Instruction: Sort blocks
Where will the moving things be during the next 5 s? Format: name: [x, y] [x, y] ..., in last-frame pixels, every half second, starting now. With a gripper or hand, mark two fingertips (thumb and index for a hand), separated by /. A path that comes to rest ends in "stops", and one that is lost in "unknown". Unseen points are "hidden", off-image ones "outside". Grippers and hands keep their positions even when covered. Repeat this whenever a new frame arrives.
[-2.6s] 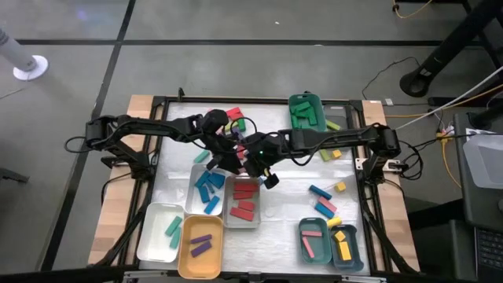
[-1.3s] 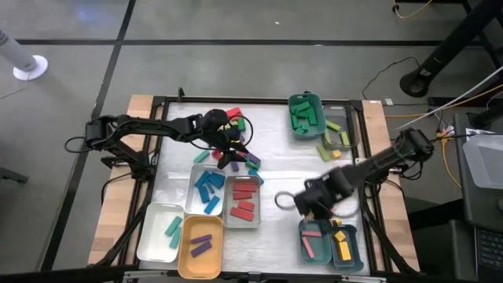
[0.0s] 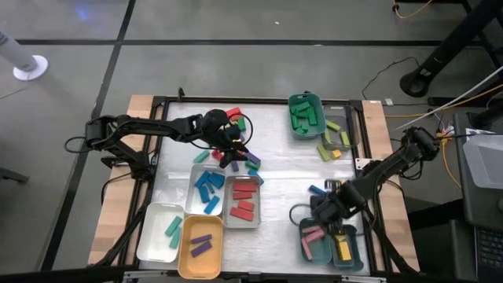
robot's right gripper: [328, 217]/[327, 208] [322, 183]/[323, 174] [321, 184]/[322, 176] [323, 191]/[325, 184] [318, 191]/[320, 184] [314, 189]/[317, 183] [315, 189]/[318, 182] [319, 186]/[322, 179] [321, 191]/[324, 183] [319, 191]/[322, 184] [317, 189]/[319, 183]

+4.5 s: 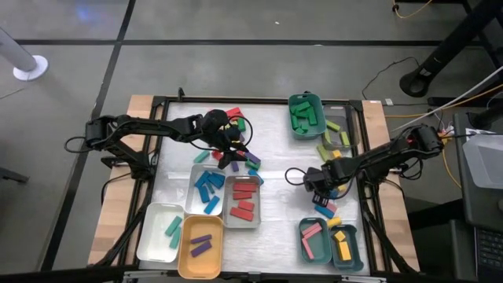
blue block: [329, 191] [328, 191] [294, 185] [259, 178] [225, 178] [203, 182] [202, 181] [202, 181] [202, 180] [201, 178] [196, 172]
robot's left gripper: [248, 153]/[247, 160] [250, 152]/[249, 159] [255, 145]/[254, 152] [232, 168]/[231, 175] [214, 161]/[214, 169] [203, 139]/[207, 146] [204, 138]/[208, 145] [202, 141]/[207, 148] [201, 149]/[206, 155] [203, 151]/[207, 157] [202, 153]/[205, 157]
robot's right gripper: [319, 191]/[322, 184] [317, 189]/[319, 183] [280, 179]/[280, 172] [255, 177]/[253, 169] [221, 183]/[219, 174] [201, 184]/[199, 176] [206, 182]/[204, 169] [246, 170]/[244, 158] [265, 175]/[263, 165] [277, 170]/[275, 159] [284, 168]/[284, 156]

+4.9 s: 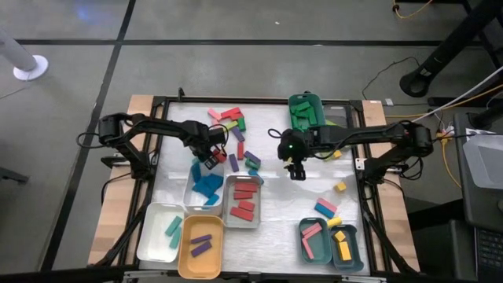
teal block: [200, 158] [200, 157] [198, 156] [175, 192] [160, 221] [163, 228] [171, 230] stops
robot's left gripper: [202, 154]/[205, 156] [203, 152]/[206, 155] [205, 148]/[208, 150] [183, 192]/[186, 194] [161, 218]/[165, 220] [166, 218]/[172, 221] [193, 200]/[196, 204] [208, 145]/[212, 148] [218, 131]/[222, 135] [223, 136]/[226, 140] [216, 135]/[220, 139]
robot's right gripper: [285, 168]/[284, 157] [282, 167]/[282, 156] [282, 166]/[281, 154] [286, 163]/[286, 151] [279, 180]/[276, 169] [281, 186]/[278, 175] [292, 164]/[291, 151] [302, 160]/[303, 149] [296, 162]/[298, 151] stops

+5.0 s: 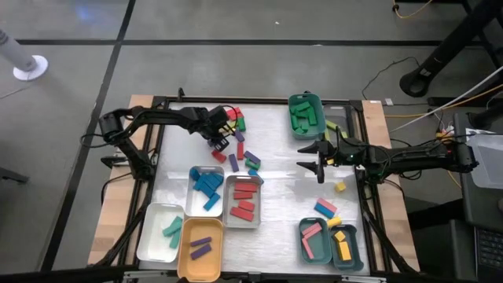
purple block: [215, 139] hidden hidden hidden [205, 232] stops
robot's left gripper: [216, 135]/[220, 139] [215, 137]/[218, 140] [221, 130]/[223, 133] [209, 198]/[210, 202] [206, 226]/[208, 231] [212, 215]/[215, 223] [223, 147]/[231, 150] [210, 120]/[219, 119] [213, 123]/[221, 122] [213, 124]/[221, 123] [217, 122]/[225, 120]

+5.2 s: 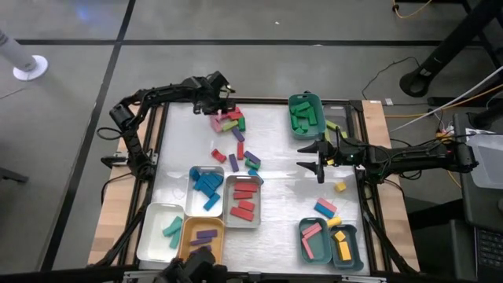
pink block: [216, 125] [216, 125] [216, 125] [216, 125] [217, 126] [218, 127] [219, 127] hidden hidden hidden [266, 164]
hand on the left: outside outside outside [160, 267]/[153, 254] [170, 271]/[172, 257] [178, 275]/[187, 260] [182, 278]/[189, 265] [185, 280]/[191, 269] [187, 281]/[193, 271] outside outside
robot's left gripper: [218, 114]/[226, 114] [216, 102]/[218, 109] [208, 104]/[207, 111] [207, 110]/[206, 118] [211, 117]/[209, 124] [218, 123]/[216, 130] [218, 126]/[216, 133] [218, 128]/[217, 131] [227, 123]/[226, 127] [252, 143]/[252, 146] [271, 159]/[270, 162]
robot's right gripper: [297, 162]/[298, 151] [297, 162]/[298, 151] [297, 163]/[298, 152] [297, 161]/[299, 150] [297, 161]/[299, 150] [297, 161]/[299, 150] [297, 161]/[299, 150] [297, 161]/[299, 150] [297, 160]/[298, 149] [293, 164]/[293, 151] [282, 165]/[280, 152]

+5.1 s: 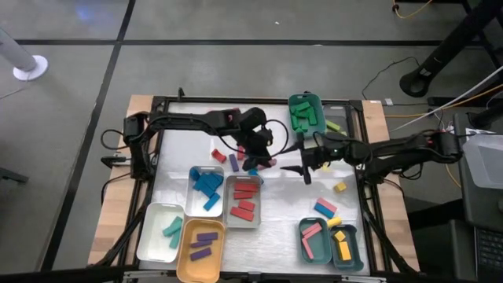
pink block: [266, 164] [267, 167] [267, 169] [268, 171] [268, 171] [278, 173] [298, 191] [314, 221] [315, 237] [315, 246] [315, 246]
robot's left gripper: [271, 162]/[270, 165] [273, 167]/[271, 171] [272, 171]/[271, 174] [271, 171]/[271, 175] [271, 171]/[271, 175] [261, 164]/[262, 171] [253, 144]/[258, 150] [250, 138]/[257, 143] [240, 138]/[248, 142] [237, 141]/[245, 144] [236, 144]/[245, 147]
robot's right gripper: [280, 168]/[278, 154] [273, 177]/[269, 164] [271, 177]/[267, 166] [270, 173]/[268, 168] [270, 173]/[269, 169] [278, 171]/[277, 168] [303, 192]/[301, 189] [317, 220]/[315, 217] [322, 229]/[319, 225] stops

